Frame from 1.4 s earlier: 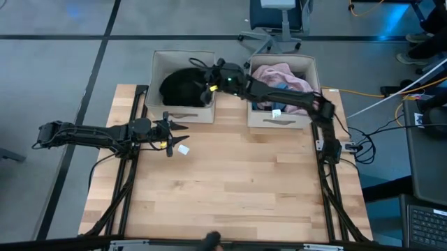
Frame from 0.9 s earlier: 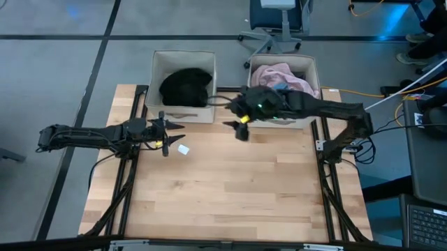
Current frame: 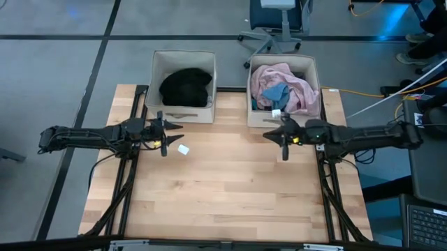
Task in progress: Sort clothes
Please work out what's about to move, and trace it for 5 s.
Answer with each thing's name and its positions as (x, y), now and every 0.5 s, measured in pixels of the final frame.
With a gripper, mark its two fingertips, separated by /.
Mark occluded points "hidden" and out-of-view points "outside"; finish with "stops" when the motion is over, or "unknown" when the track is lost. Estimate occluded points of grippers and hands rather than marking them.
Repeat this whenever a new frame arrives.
robot's left gripper: (183, 128)/(184, 135) (183, 128)/(184, 135) (183, 130)/(183, 133) (176, 136)/(176, 136) stops
robot's right gripper: (262, 136)/(262, 134) (272, 140)/(272, 139) (279, 141)/(279, 140) stops

